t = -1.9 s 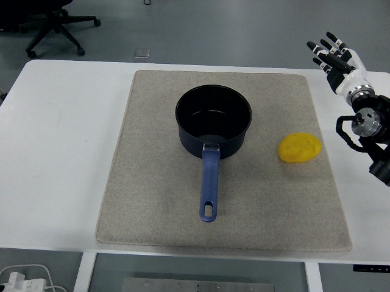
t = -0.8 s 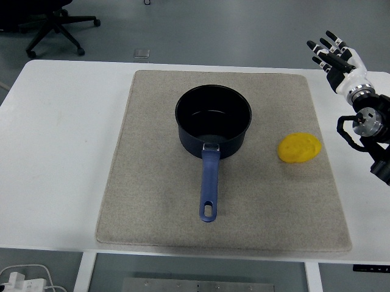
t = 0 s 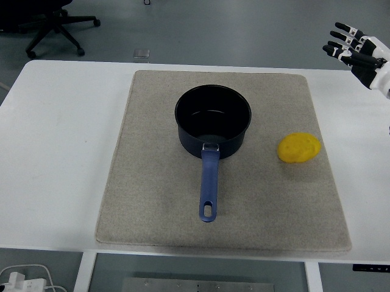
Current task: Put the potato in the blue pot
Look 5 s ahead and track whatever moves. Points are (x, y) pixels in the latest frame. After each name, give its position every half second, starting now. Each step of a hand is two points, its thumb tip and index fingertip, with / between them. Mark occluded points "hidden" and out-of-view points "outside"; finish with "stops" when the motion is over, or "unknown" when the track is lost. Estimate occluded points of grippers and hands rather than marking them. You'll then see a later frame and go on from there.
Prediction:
yellow potato: (299, 148) (299, 148) (299, 148) (299, 148) (299, 148) (299, 148) (299, 148) (300, 149) (300, 148) (307, 122) (302, 76)
black and white robot hand: (324, 47)/(336, 24) (324, 98)/(325, 64) (304, 130)/(303, 88) (291, 155)/(288, 108) (291, 164)/(286, 119) (297, 163)/(291, 121) (296, 163)/(289, 128) (295, 163)/(288, 134) (296, 161)/(289, 133) (302, 134)/(297, 106) (297, 89)/(293, 57)

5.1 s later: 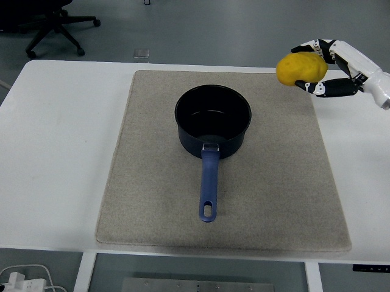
yellow potato: (302, 69) (253, 62) (206, 78) (191, 91) (200, 99) (216, 104) (219, 105) (215, 108) (214, 111) stops
black and white robot hand: (296, 83)/(292, 50) (249, 77)/(240, 44) (204, 93)/(191, 62) (190, 105)/(176, 77) (199, 113)/(185, 86) (215, 117)/(202, 92) (218, 117)/(205, 92) (215, 121)/(201, 96) stops

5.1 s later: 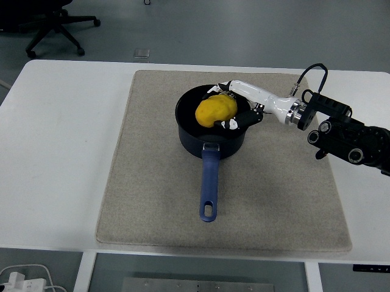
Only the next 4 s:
yellow potato: (216, 111) (212, 105) (221, 133) (212, 125) (204, 120) stops
black and white robot hand: (215, 123)/(203, 98) (212, 118)/(199, 91) (213, 122)/(198, 76) (220, 110)/(207, 63) (239, 86)/(234, 40) (257, 68)/(264, 31) (271, 57)/(282, 30) (287, 49)/(300, 32) (305, 45)/(319, 32)

